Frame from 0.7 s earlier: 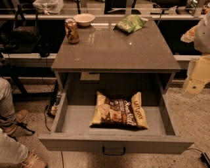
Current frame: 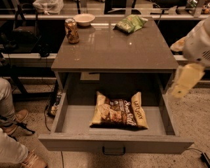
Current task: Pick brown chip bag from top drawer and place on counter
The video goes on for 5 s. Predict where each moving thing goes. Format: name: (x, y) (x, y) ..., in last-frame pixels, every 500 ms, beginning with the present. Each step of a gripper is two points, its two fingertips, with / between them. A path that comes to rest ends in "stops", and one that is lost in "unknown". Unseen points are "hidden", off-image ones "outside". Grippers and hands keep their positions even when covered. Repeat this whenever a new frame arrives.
brown chip bag: (119, 112) (119, 112) (119, 112) (119, 112) (119, 112) (119, 112) (119, 112) (128, 106) (136, 100) (143, 96) (155, 89)
robot gripper: (171, 100)/(170, 90) (148, 104)/(147, 94) (124, 108)/(125, 99) (115, 116)/(117, 105) (107, 125)/(109, 111) (102, 126)/(105, 113) (102, 119)/(104, 113) (115, 104)/(116, 100) (125, 95)/(126, 92) (135, 90)/(136, 87) (146, 81)/(147, 78)

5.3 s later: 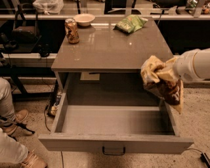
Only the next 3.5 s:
brown chip bag: (162, 82) (154, 63) (144, 41) (130, 32) (124, 32) (121, 34) (117, 40) (115, 44)
robot gripper: (155, 74)/(156, 71) (147, 54)/(148, 51) (136, 32)/(137, 30) (123, 21)/(124, 19) (117, 21)/(118, 18) (118, 23)/(119, 19) (125, 29)/(125, 23) (129, 32)/(130, 25)

